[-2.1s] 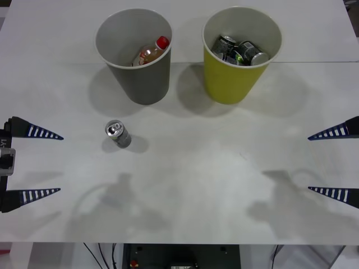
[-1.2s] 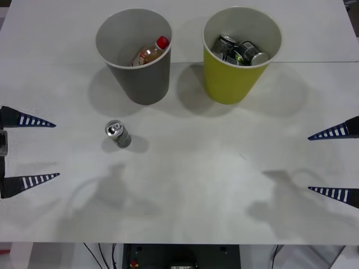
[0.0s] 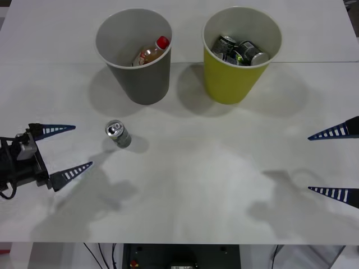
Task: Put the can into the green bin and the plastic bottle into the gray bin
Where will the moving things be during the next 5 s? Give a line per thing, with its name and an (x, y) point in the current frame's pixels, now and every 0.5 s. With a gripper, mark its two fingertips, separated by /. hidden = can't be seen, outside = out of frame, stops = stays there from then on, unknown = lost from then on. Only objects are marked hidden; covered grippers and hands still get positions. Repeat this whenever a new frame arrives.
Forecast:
small black and silver soda can: (118, 134) (118, 134) (118, 134) (118, 134) (118, 134) (118, 134) (118, 135) (121, 134) (121, 132) (121, 129) (124, 114)
robot's left gripper: (90, 162)/(74, 130) (99, 162)/(82, 132) (107, 159)/(91, 131) (116, 153)/(98, 126) (126, 147)/(108, 122) (134, 144)/(116, 119) (134, 137)/(124, 123) (131, 131)/(130, 130) (129, 131)/(128, 129) (131, 127)/(129, 125) (133, 118)/(131, 116)

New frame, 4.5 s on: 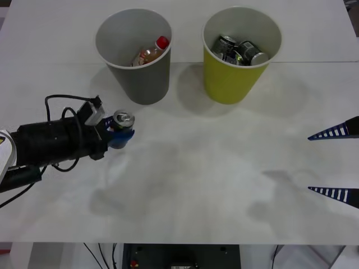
small black and silver soda can: (121, 129) (124, 113) (132, 94) (174, 58) (217, 21) (232, 12) (242, 12) (242, 24) (242, 37) (243, 40) (243, 40)
robot's left gripper: (131, 127)/(130, 125) (132, 116)/(131, 114) (145, 94)/(144, 92) (186, 62)/(184, 60) (228, 12)/(226, 10) outside (260, 1)/outside (246, 3)/outside (187, 35)/(165, 5) (138, 71)/(121, 36) (95, 114)/(84, 72)

